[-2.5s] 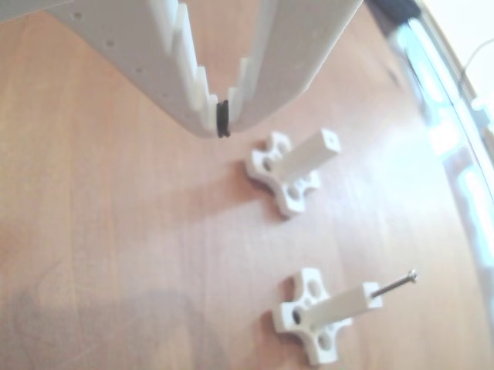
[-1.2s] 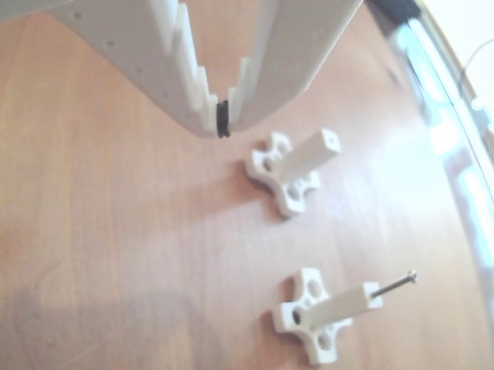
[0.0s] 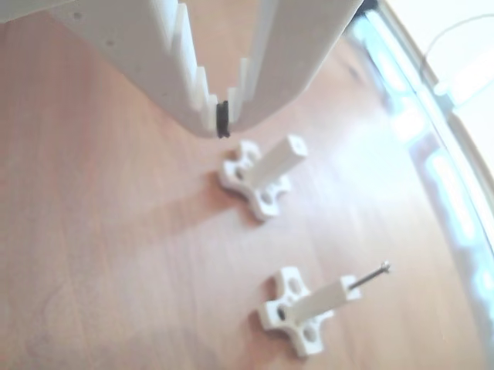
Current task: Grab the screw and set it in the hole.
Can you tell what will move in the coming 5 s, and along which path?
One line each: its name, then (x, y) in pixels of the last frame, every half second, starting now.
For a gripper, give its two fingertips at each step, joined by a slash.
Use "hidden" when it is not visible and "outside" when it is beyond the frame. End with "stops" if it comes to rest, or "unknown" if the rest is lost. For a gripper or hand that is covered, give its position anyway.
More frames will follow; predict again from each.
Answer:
silver screw: (370, 276) (345, 264) (283, 230) (267, 220) (269, 202) (266, 189) (257, 180) (247, 172) (241, 167) (237, 164) (247, 162)
white gripper: (220, 130)/(226, 130) (220, 130)/(226, 130) (220, 132)/(226, 132) (220, 133)/(229, 133) (221, 133)/(242, 134) (222, 133)/(253, 134) (222, 133)/(263, 134) (222, 132)/(272, 133) (222, 132)/(278, 134) (222, 132)/(281, 134) (222, 132)/(289, 134)

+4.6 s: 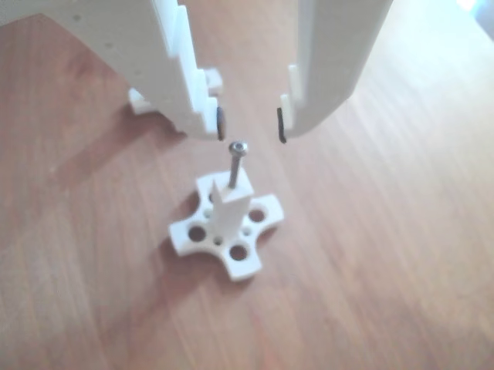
silver screw: (236, 163) (249, 160) (254, 153) (254, 147) (245, 141) (246, 137) (247, 131) (246, 128) (247, 128) stops
white gripper: (222, 133)/(282, 134) (222, 132)/(290, 134) (222, 132)/(291, 133) (222, 131)/(291, 133) (222, 131)/(291, 133) (222, 131)/(291, 133) (222, 131)/(290, 133) (222, 131)/(285, 133) (222, 131)/(283, 133) (222, 131)/(276, 133) (222, 131)/(265, 133)

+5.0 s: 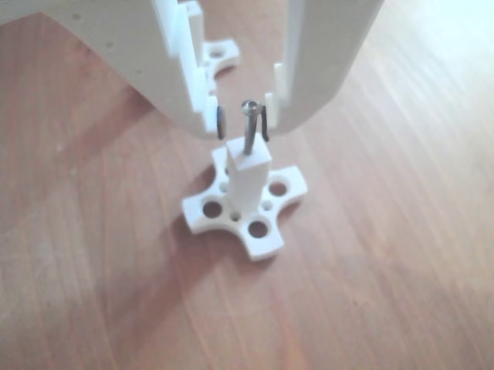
silver screw: (250, 126) (245, 123) (237, 120) (230, 121) stops
white gripper: (222, 131)/(265, 133) (222, 131)/(257, 132) (222, 131)/(246, 132) (221, 132)/(237, 132) (221, 132)/(233, 132) stops

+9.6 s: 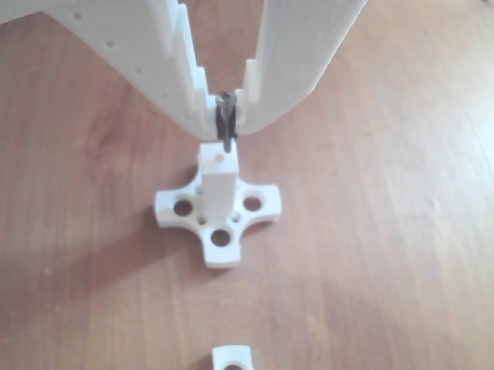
silver screw: (227, 119) (227, 119) (226, 119) (226, 119) (228, 119) (239, 114) (249, 111) (268, 107) (287, 112) (293, 125) (316, 121)
white gripper: (221, 130)/(233, 130) (221, 130)/(233, 130) (221, 130)/(233, 130) (221, 130)/(233, 130) (221, 130)/(236, 130) (222, 130)/(247, 131) (222, 130)/(279, 132) (222, 130)/(337, 130) (222, 131)/(400, 123) (222, 131)/(401, 123) (222, 130)/(348, 130)

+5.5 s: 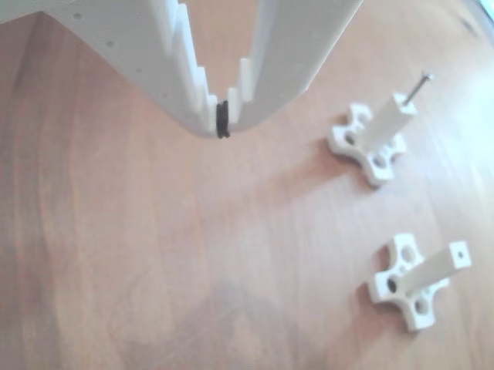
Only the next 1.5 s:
silver screw: (418, 89) (363, 109) (364, 122) (366, 136)

